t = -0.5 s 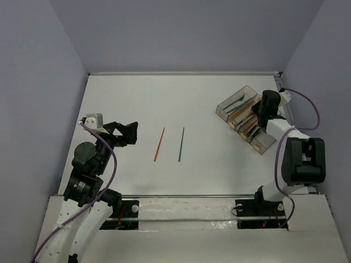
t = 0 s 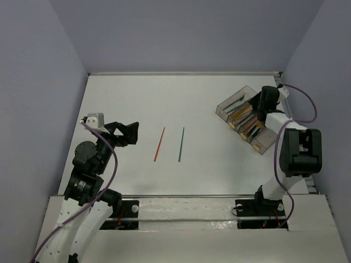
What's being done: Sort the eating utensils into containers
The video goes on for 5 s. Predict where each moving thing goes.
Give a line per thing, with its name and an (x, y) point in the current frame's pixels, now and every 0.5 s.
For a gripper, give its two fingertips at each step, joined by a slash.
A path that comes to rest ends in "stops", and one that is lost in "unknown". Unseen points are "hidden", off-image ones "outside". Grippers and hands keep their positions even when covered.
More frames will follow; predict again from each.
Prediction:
teal chopstick: (182, 144) (182, 144) (182, 144) (184, 143) (192, 140) hidden (276, 133) (270, 133) stops
left gripper: (138, 123)/(117, 122) (138, 123)/(117, 122) (138, 124)/(117, 123) (138, 124)/(117, 123) (138, 124)/(117, 123) (139, 125)/(119, 123) (141, 125)/(120, 123) (141, 125)/(120, 123) (138, 123)/(117, 122) (132, 120)/(111, 121) (131, 119)/(109, 121)
right gripper: (252, 108)/(249, 101) (224, 124)/(223, 119) (196, 139)/(198, 138) (182, 147)/(186, 147) (190, 144)/(193, 144) (252, 134)/(252, 131) (270, 135)/(268, 131) (272, 138)/(265, 127) (213, 138)/(220, 137) (172, 149)/(183, 149) (164, 150)/(172, 150)

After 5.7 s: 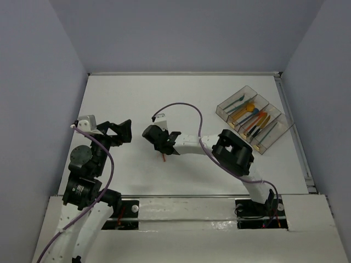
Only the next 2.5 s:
orange chopstick: (161, 145) (196, 136) (249, 126) (272, 130) (273, 133) (274, 135)
left gripper: (131, 120)/(109, 122) (132, 121)/(110, 122) (133, 122)/(112, 122) (135, 123)/(114, 123) stops
right gripper: (159, 147)/(162, 147) (194, 138)/(197, 138) (247, 128)/(248, 126) (269, 126)/(269, 125) (265, 112)/(271, 125) (262, 101)/(273, 125)

